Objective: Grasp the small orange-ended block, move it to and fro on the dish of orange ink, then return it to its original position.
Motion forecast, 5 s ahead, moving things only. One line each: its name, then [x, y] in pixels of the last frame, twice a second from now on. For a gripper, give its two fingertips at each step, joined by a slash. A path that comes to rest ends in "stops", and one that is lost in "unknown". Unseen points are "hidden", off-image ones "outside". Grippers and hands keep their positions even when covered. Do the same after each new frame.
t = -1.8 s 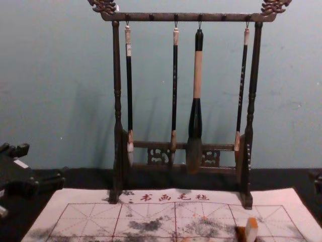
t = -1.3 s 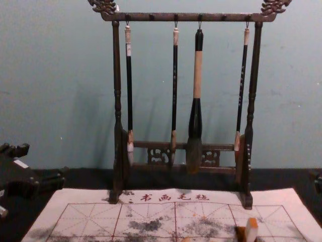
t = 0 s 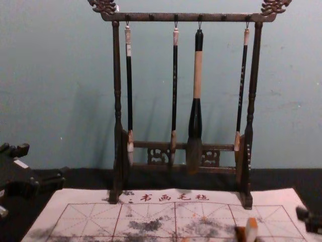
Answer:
orange-ended ink block: [251, 231] [251, 231] [251, 231] [251, 231] [251, 231] [251, 231] [251, 231] [253, 232] [255, 232] [255, 231] [248, 223]
robot's right gripper: [300, 210]/outside outside/[304, 224] [236, 240]/[277, 216] [232, 235]/[273, 213] [232, 234]/[273, 213] [233, 231]/[274, 211] [234, 229]/[272, 211] [244, 224]/[263, 215] [252, 222]/[259, 219] [252, 222]/[258, 219] [247, 206]/[253, 204]

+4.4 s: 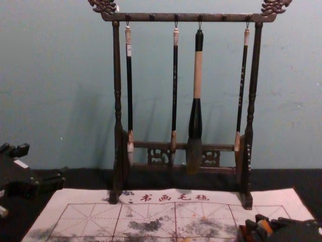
orange-ended ink block: [257, 233] [249, 224] [248, 202] [233, 192] [207, 196] [180, 200] [174, 217] [174, 224] [174, 227] [176, 229] [179, 230]
robot's right gripper: [252, 222]/[258, 219] [249, 211]/[255, 208] [241, 191]/[247, 188] [237, 152]/[242, 149] [200, 143]/[204, 140] [169, 179]/[172, 174] [164, 204]/[167, 199] [165, 218]/[167, 212] [162, 219]/[164, 214] [165, 224]/[166, 218] [166, 224]/[168, 219]

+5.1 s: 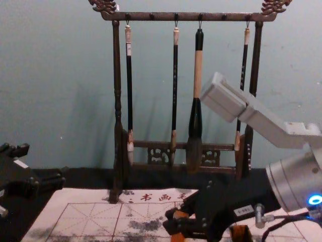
orange-ended ink block: [179, 230] [189, 229] [193, 234] [186, 236] [174, 235] [174, 232] [183, 229] [192, 233] [187, 236] [178, 236] [177, 234]
robot's right gripper: [167, 224]/[169, 218] [177, 223]/[178, 217] [183, 235]/[184, 228] outside/[173, 236] [159, 238]/[160, 232] [157, 228]/[159, 222] [171, 224]/[172, 218] [181, 232]/[182, 226] outside/[176, 236] [159, 241]/[160, 235] [149, 236]/[150, 229]

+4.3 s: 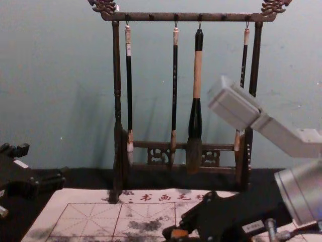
orange-ended ink block: [179, 237] [177, 235] [176, 232] [178, 231] [190, 233] [185, 236] [177, 238] [167, 235] [167, 231] [173, 227] [178, 218]
robot's right gripper: outside/[167, 237] [152, 239]/[153, 232] [151, 228]/[152, 222] [165, 225]/[166, 219] [177, 232]/[178, 225] outside/[176, 235] outside/[163, 238] [150, 237]/[151, 230] [155, 225]/[156, 220] [163, 224]/[164, 218] [166, 204]/[168, 199]

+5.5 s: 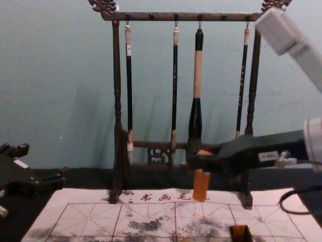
orange-ended ink block: [202, 176] [244, 175] [246, 191] [248, 207] [246, 213] [248, 216] [248, 220] [247, 224] [247, 227] [248, 229] [249, 230]
robot's right gripper: [191, 160]/[195, 157] [235, 155]/[239, 153] [246, 178]/[251, 176] [238, 187]/[243, 185] [237, 193]/[241, 191] [238, 197]/[243, 194] [237, 206]/[241, 203] [236, 212]/[240, 209] [235, 215]/[240, 212] [232, 216]/[241, 210] [224, 221]/[247, 205]

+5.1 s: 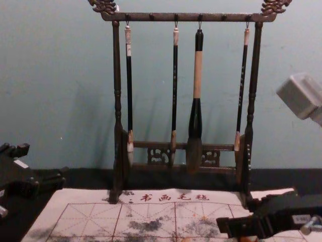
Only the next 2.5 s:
robot's right gripper: [222, 222]/[248, 204] [221, 175]/[255, 157] [271, 167]/[311, 152] [275, 186]/[315, 170] stops

